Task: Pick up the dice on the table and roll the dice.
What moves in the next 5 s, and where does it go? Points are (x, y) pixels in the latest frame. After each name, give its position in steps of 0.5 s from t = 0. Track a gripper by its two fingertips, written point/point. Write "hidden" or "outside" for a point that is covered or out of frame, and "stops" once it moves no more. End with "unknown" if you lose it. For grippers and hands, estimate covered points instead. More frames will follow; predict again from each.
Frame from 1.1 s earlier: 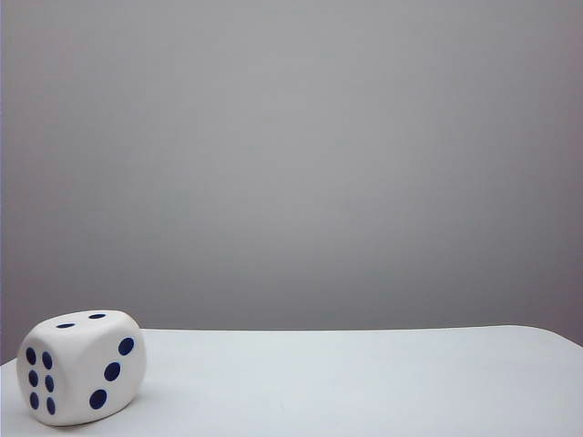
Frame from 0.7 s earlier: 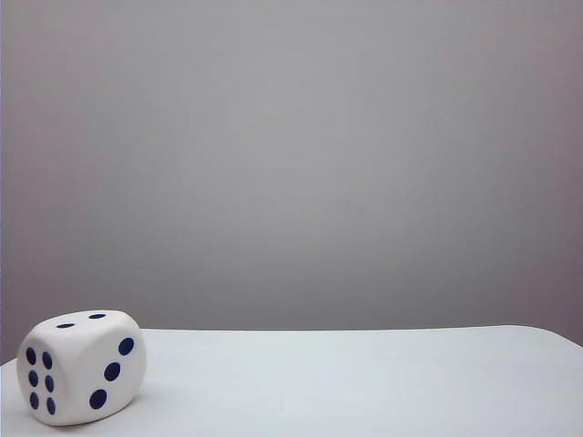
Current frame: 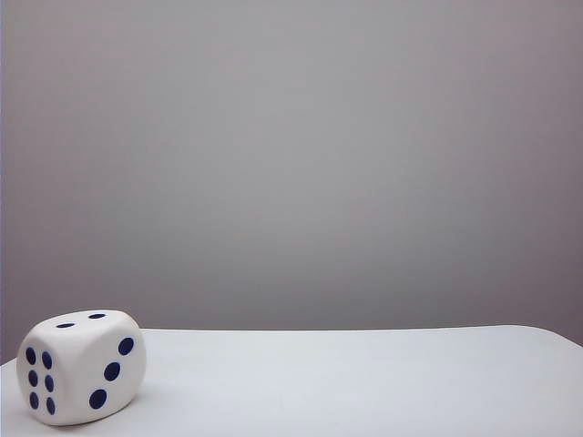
white die with dark blue pips: (81, 368) (81, 368) (81, 368) (81, 368) (75, 367) (115, 337) (241, 259) (293, 157) (343, 194) (371, 315) (355, 333)
robot's left gripper: outside outside outside outside outside outside (2, 28)/(2, 28) (49, 77)/(49, 77) (65, 55)/(65, 55) (75, 40)/(75, 40) (78, 38)/(78, 38)
robot's right gripper: outside (380, 60)/(380, 61) (148, 161)/(180, 181) (89, 253)/(153, 280) (83, 324)/(149, 350) (101, 329)/(106, 331) (276, 209)/(280, 211) (300, 142)/(303, 144) outside outside outside

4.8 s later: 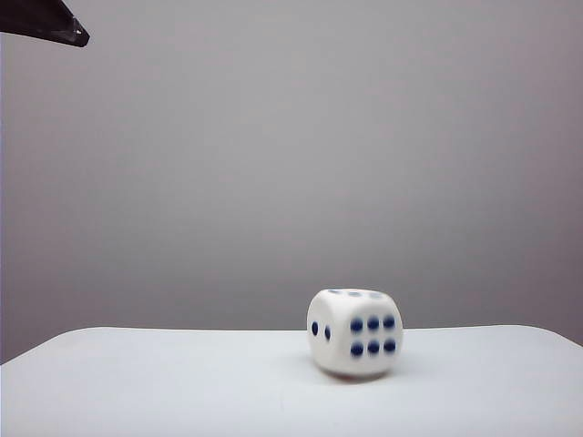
robot's left gripper: (76, 39)/(76, 39) (78, 38)/(78, 38) (76, 42)/(76, 42) (38, 61)/(38, 61) outside outside outside outside outside outside outside
robot's right gripper: outside (483, 3)/(488, 5) (500, 51)/(500, 51) outside outside outside outside outside outside outside outside

